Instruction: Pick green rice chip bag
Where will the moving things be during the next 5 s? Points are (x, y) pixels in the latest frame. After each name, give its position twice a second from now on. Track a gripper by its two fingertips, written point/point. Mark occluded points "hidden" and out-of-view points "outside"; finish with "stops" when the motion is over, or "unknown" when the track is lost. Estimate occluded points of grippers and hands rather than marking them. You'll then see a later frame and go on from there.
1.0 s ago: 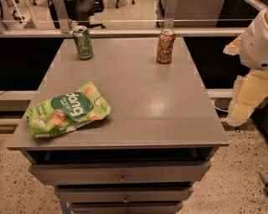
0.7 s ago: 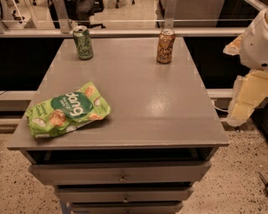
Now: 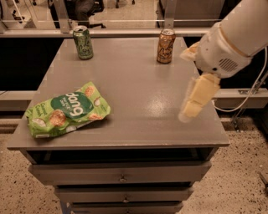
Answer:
green rice chip bag: (68, 111) (68, 111) (68, 111) (68, 111) (68, 111) (68, 111) (68, 111) (67, 111) (66, 114) (68, 110) (74, 93)
robot gripper: (184, 120)/(182, 56) (143, 118)/(146, 56) (119, 117)/(126, 55) (101, 119)/(112, 59) (82, 122)/(94, 65) (73, 128)/(85, 72) (67, 135)/(79, 81) (65, 132)/(75, 90) (65, 125)/(74, 96) (68, 115)/(74, 96) (76, 95)/(81, 79)

